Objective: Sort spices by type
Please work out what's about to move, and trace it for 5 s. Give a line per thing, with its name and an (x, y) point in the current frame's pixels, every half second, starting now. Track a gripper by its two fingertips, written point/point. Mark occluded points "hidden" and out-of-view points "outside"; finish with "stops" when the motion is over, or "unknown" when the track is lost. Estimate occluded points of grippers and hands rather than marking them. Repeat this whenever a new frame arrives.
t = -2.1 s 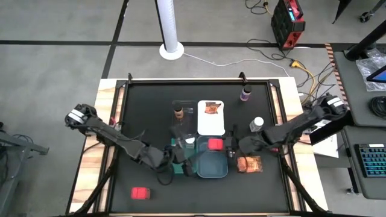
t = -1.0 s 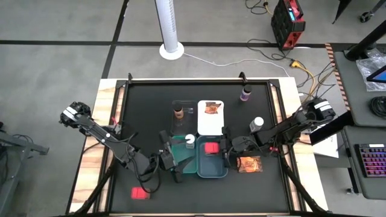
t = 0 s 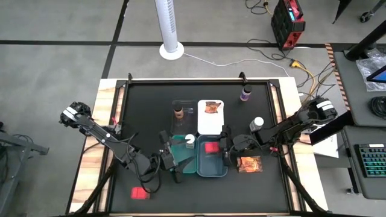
left gripper: (185, 140)/(195, 157) (185, 140)/(195, 156) (186, 139)/(194, 156) (186, 140)/(194, 157) (186, 140)/(194, 157) (187, 147)/(192, 163) (186, 152)/(188, 168) (177, 159)/(174, 174) (164, 164)/(161, 178) (164, 163)/(161, 177) (166, 160)/(165, 175)
right gripper: (207, 142)/(206, 156) (207, 142)/(205, 155) (207, 141)/(203, 154) (209, 139)/(204, 151) (215, 139)/(209, 151) (237, 138)/(230, 147) (256, 131)/(246, 139) (264, 125)/(250, 132) (261, 124)/(248, 133) (263, 124)/(249, 130) (262, 123)/(248, 126)

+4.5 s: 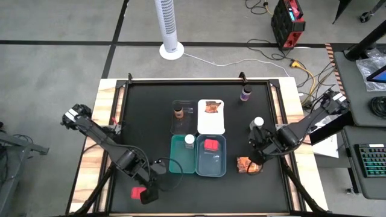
white-capped spice jar: (256, 125) (256, 125) (256, 125) (256, 125) (257, 125) (257, 125) (252, 125) (239, 124) (226, 123) hidden (191, 148)
left gripper: (164, 163)/(161, 177) (166, 160)/(165, 175) (167, 162)/(165, 172) (164, 167)/(160, 170) (157, 163)/(154, 166) (149, 159)/(147, 162) (145, 157)/(144, 159) (145, 156)/(144, 158) stops
right gripper: (263, 124)/(249, 130) (262, 123)/(248, 126) (262, 123)/(249, 124) (263, 123)/(250, 124) (262, 123)/(251, 124) (261, 122)/(252, 125) (255, 121)/(248, 125) (241, 120)/(235, 125) (228, 119)/(222, 125) (201, 134)/(201, 142) (188, 143)/(189, 152)

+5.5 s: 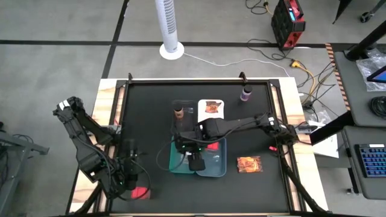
white-capped spice jar: (189, 152) (187, 154) (187, 157) (189, 161) stops
right gripper: (186, 147)/(188, 156) (185, 149)/(186, 157) (185, 152)/(186, 161) (186, 156)/(187, 165) (186, 157)/(188, 166) (186, 157)/(188, 166) (186, 157)/(188, 166) (185, 156)/(187, 167) (184, 154)/(187, 166) (184, 153)/(187, 166) (185, 149)/(188, 164)

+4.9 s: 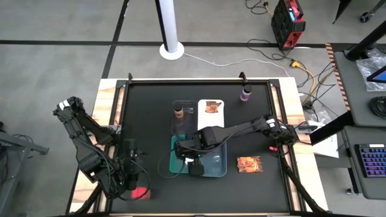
purple-labelled spice bottle: (245, 93) (245, 93) (245, 93) (245, 93) (245, 93) (245, 93) (245, 93) (246, 93) (247, 93) hidden (206, 102)
left gripper: (148, 153)/(147, 155) (148, 154)/(147, 156) (149, 154)/(148, 156) (149, 148)/(149, 150) (151, 140)/(151, 142) (154, 138)/(154, 140) (154, 138)/(155, 140) (154, 138)/(155, 140) (154, 138)/(155, 140) (154, 138)/(155, 140) (154, 138)/(159, 152)
right gripper: (183, 151)/(186, 166) (195, 141)/(197, 156) (213, 128)/(212, 141) (238, 109)/(228, 117) (251, 91)/(238, 90) (253, 91)/(239, 90) (253, 93)/(239, 91) (252, 93)/(242, 91) (250, 91)/(242, 89) (246, 87)/(238, 84) (217, 102)/(210, 96)

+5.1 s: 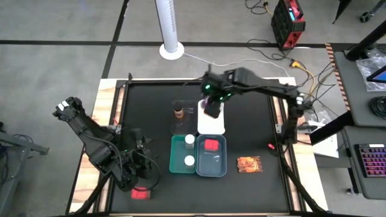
purple-labelled spice bottle: (206, 102) (190, 115) hidden hidden hidden hidden (183, 122) stops
left gripper: (154, 138)/(160, 155) (154, 139)/(161, 155) (154, 139)/(161, 155) (154, 139)/(161, 155) (154, 139)/(161, 155) (154, 138)/(160, 155) (153, 138)/(160, 155) (153, 138)/(160, 154) (153, 139)/(161, 156) (159, 131)/(165, 144) (167, 121)/(169, 128)
right gripper: (210, 105)/(203, 99) (193, 118)/(186, 112) (190, 122)/(183, 116) (189, 123)/(181, 118) (188, 124)/(181, 118) (190, 124)/(180, 118) (191, 125)/(178, 118) (191, 123)/(177, 116) (199, 122)/(188, 114) (206, 120)/(200, 114) (212, 119)/(210, 115)

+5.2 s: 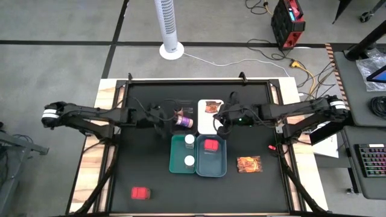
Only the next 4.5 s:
left gripper: (170, 117)/(170, 121) (177, 118)/(177, 122) (179, 119)/(179, 122) (173, 115)/(173, 118) (165, 111)/(165, 113) (150, 106)/(150, 108) stops
right gripper: (215, 118)/(214, 115) (200, 122)/(200, 120) (195, 123)/(194, 121) (193, 120)/(192, 117) (191, 118)/(189, 115) (186, 124)/(179, 118) (185, 127)/(180, 117) stops

